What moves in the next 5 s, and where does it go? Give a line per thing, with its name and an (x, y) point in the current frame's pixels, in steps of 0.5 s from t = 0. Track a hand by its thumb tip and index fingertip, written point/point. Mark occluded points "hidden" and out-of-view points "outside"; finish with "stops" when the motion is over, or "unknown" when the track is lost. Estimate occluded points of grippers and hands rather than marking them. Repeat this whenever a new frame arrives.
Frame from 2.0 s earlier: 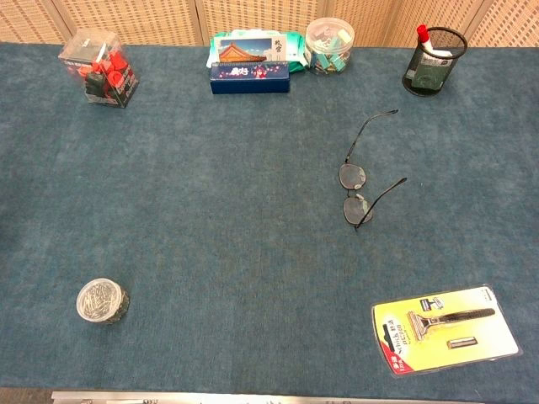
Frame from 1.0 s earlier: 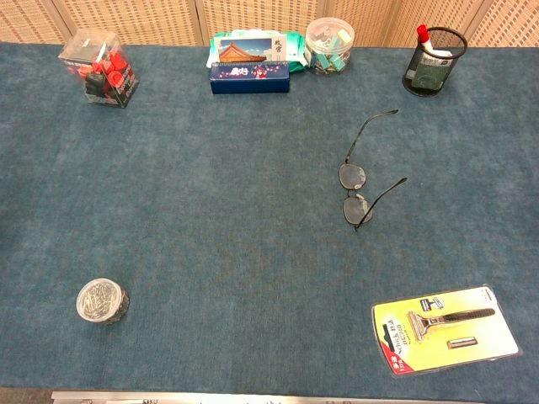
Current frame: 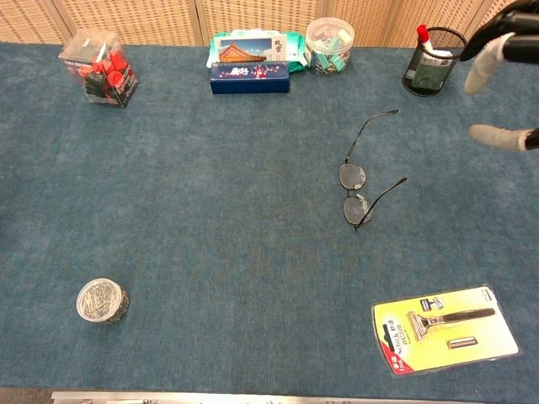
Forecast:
right robot hand: (472, 131)/(468, 90) (413, 176)/(380, 127) (394, 191)/(353, 146) (387, 191)/(345, 151) (385, 188)/(345, 149) (384, 192)/(342, 153) (375, 190)/(333, 152) (368, 181)/(329, 146) (360, 177)/(324, 145) (353, 183)/(320, 151) (351, 176)/(317, 141)

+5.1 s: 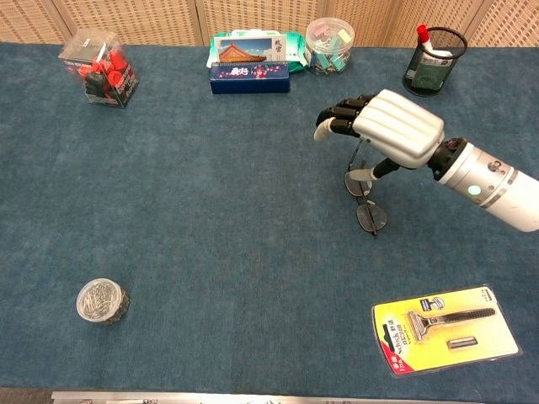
black thin-framed glasses: (366, 186) (366, 186) (366, 186) (366, 186) (368, 188) (370, 191) (372, 194) stops
right robot hand: (351, 174)/(317, 138) (364, 118)/(333, 66) (381, 80)/(356, 22) (379, 91)/(356, 37) (380, 114)/(354, 65) (385, 138)/(356, 92) (389, 166)/(357, 125) (394, 184)/(360, 148) (394, 182)/(361, 144) (387, 179)/(353, 139) (380, 192)/(346, 155)

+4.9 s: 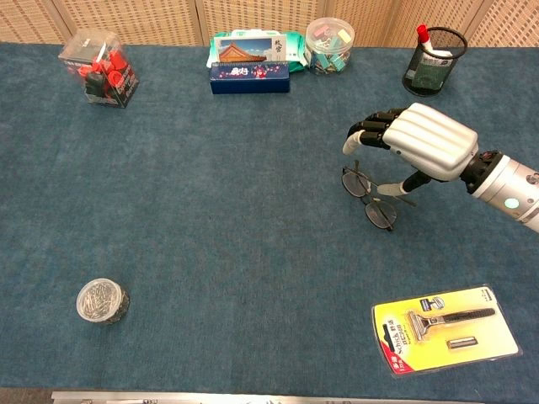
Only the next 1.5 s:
right robot hand: (380, 189)/(346, 151) (380, 201)/(348, 167) (392, 173)/(361, 126) (529, 131)/(530, 55)

